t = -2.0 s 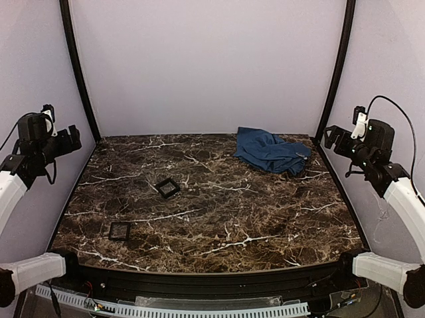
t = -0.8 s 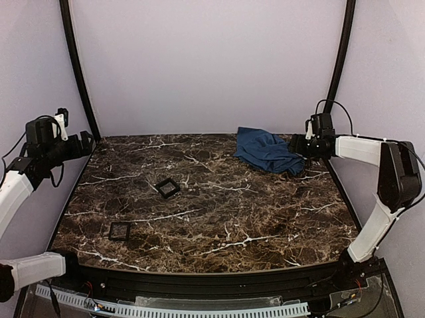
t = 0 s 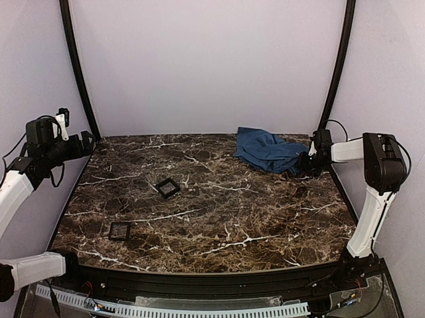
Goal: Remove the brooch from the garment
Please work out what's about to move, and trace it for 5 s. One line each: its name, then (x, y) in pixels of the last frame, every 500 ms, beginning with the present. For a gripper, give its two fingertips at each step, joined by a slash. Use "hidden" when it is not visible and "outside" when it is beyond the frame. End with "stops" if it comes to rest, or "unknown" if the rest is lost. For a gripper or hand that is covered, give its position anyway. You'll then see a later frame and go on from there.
blue garment: (270, 152) (270, 152) (270, 152) (270, 152) (270, 153) (272, 163) (266, 161) (235, 170) (245, 168) stops
left gripper: (92, 134)/(94, 147) (94, 135)/(95, 146) (95, 136)/(96, 146) (95, 136)/(97, 146) (97, 136)/(98, 145) (112, 139)/(113, 144) (157, 149)/(157, 151) (213, 162)/(213, 165) (230, 175)/(230, 178) (240, 172)/(240, 176) (243, 162)/(242, 167)
right gripper: (300, 155)/(298, 166) (298, 151)/(296, 163) (300, 152)/(298, 164) (298, 155)/(295, 166) (299, 158)/(296, 166) (294, 150)/(293, 155) (276, 123)/(276, 126) (252, 105)/(252, 109) (251, 102)/(251, 105) stops

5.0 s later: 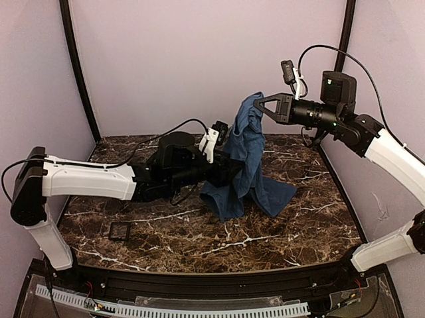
blue garment: (246, 168) (238, 170) (225, 187) (220, 191) (218, 191) (230, 165) (253, 198) (259, 212) stops
round pink brooch with white back: hidden hidden (204, 150) (202, 159) (200, 160) (200, 138) (227, 208) (236, 234) stops
round dark green brooch: hidden hidden (212, 157) (205, 167) (203, 168) (208, 144) (239, 210) (248, 234) stops
left gripper: (243, 162)/(242, 167) (209, 142)/(209, 145) (188, 146)/(188, 150) (188, 149)/(188, 153) (186, 149)/(186, 153) (179, 126)/(179, 130) (181, 173)/(185, 179) (199, 199)/(203, 205) (213, 202)/(220, 212) (218, 198)/(223, 209) (214, 200)/(218, 211)
right gripper: (254, 101)/(254, 105) (257, 115)/(257, 119) (244, 167)/(244, 172) (236, 193)/(234, 201) (250, 189)/(250, 202) (291, 153)/(290, 161) (310, 158)/(310, 172) (288, 174)/(287, 185) (257, 191)/(256, 201) (243, 193)/(242, 205) (244, 194)/(243, 206)

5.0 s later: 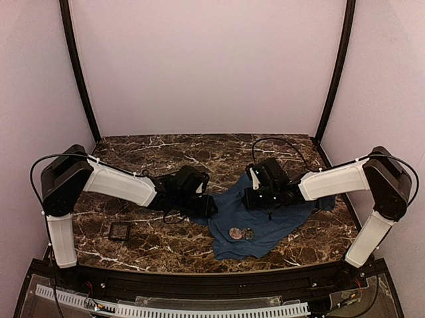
blue garment: (259, 212) (258, 211) (256, 208) (254, 207) (253, 207) (251, 206) (248, 177) (253, 197) (256, 215) (256, 220) (256, 220)
round pink brooch with white back: (236, 234) (233, 231) (232, 219) (225, 215) (221, 213) (220, 211) (226, 178) (234, 192) (235, 211) (234, 216) (234, 216)
round dark green brooch: (248, 234) (245, 232) (242, 222) (235, 218) (231, 217) (229, 215) (238, 179) (246, 193) (246, 210) (244, 215) hidden
left gripper: (214, 199)/(218, 211) (214, 202)/(215, 206) (218, 186)/(218, 190) (218, 181)/(218, 184) (217, 178)/(217, 181) (214, 177)/(214, 180) (209, 142)/(209, 145) (211, 159)/(211, 162) (206, 176)/(211, 185) (215, 191)/(221, 205) (216, 190)/(222, 204)
right gripper: (244, 193)/(244, 206) (238, 197)/(238, 204) (246, 179)/(246, 183) (253, 183)/(254, 190) (254, 185)/(255, 192) (260, 180)/(260, 184) (286, 143)/(286, 146) (283, 148)/(283, 151) (270, 162)/(272, 169) (245, 198)/(244, 207) (231, 204)/(232, 216)

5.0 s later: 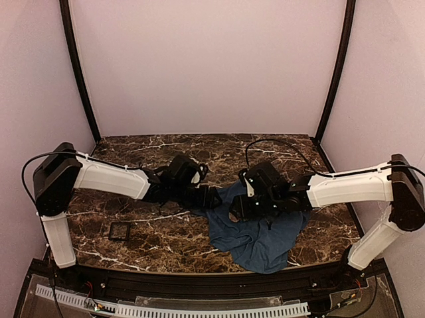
round pink brooch with white back: (234, 216) (234, 216) (234, 216) hidden hidden hidden hidden hidden hidden (233, 205) (230, 200)
left gripper: (216, 190)/(222, 204) (215, 193)/(219, 205) (216, 197)/(217, 201) (221, 188)/(221, 190) (222, 190)/(222, 192) (220, 191)/(220, 193) (219, 191)/(219, 193) (219, 191)/(219, 193) (219, 191)/(219, 193) (218, 187)/(220, 192) (216, 187)/(216, 190)
right gripper: (231, 204)/(232, 216) (230, 206)/(232, 219) (230, 206)/(232, 219) (227, 202)/(229, 214) (228, 202)/(230, 214) (231, 203)/(232, 215) (229, 205)/(230, 217) (227, 208)/(229, 218) (228, 213)/(229, 218) (233, 207)/(233, 211) (233, 200)/(233, 203)

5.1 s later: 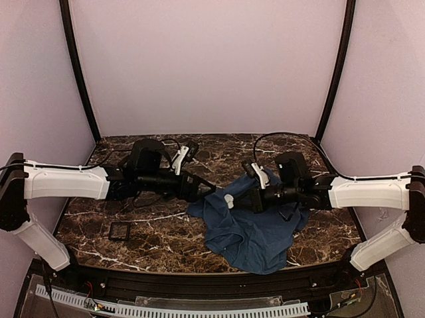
blue garment: (252, 221) (246, 232) (245, 235) (245, 235) (244, 234) (241, 227) (239, 223) stops
round pink brooch with white back: (228, 199) (222, 209) (222, 216) (223, 217) (223, 213) (220, 190) (218, 178) (218, 178) (217, 177) (214, 176) (212, 181)
round dark green brooch: (230, 205) (224, 214) (225, 221) (226, 222) (226, 222) hidden hidden hidden hidden hidden hidden
left gripper: (215, 187)/(215, 190) (216, 207)/(216, 211) (216, 213)/(216, 217) (219, 214)/(218, 218) (220, 210)/(219, 214) (216, 188)/(216, 192) (214, 178)/(214, 181) (213, 177)/(213, 180) (213, 176)/(213, 180) (210, 176)/(210, 179) (209, 180)/(209, 184)
right gripper: (233, 198)/(233, 201) (228, 207)/(228, 210) (228, 215)/(228, 218) (228, 214)/(228, 217) (229, 209)/(229, 212) (233, 187)/(233, 190) (224, 184)/(224, 187) (220, 183)/(220, 187) (216, 182)/(216, 186) (214, 182)/(214, 185) (211, 185)/(211, 189)

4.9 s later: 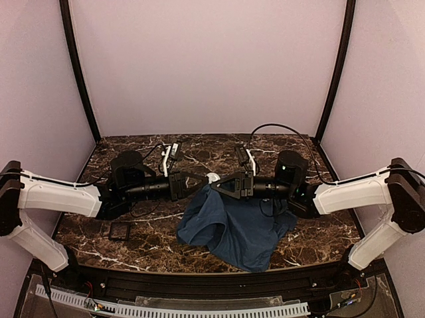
round pink brooch with white back: (212, 179) (212, 186) (212, 191) (215, 196) (216, 193) (216, 192) (214, 192) (213, 192) (214, 192) (217, 193) (220, 195)
left gripper: (209, 178)/(209, 182) (209, 186)/(209, 189) (209, 192)/(209, 195) (211, 194)/(211, 198) (213, 192)/(213, 196) (213, 192)/(213, 195) (214, 202)/(216, 208) (215, 206)/(218, 212) (214, 206)/(215, 210) stops
right gripper: (211, 184)/(211, 187) (211, 191)/(211, 194) (211, 196)/(211, 199) (220, 181)/(220, 185) (219, 192)/(219, 195) (219, 193)/(219, 196) (217, 192)/(217, 195) (216, 191)/(216, 195) (217, 191)/(217, 195) (220, 193)/(220, 196) (222, 195)/(223, 198)

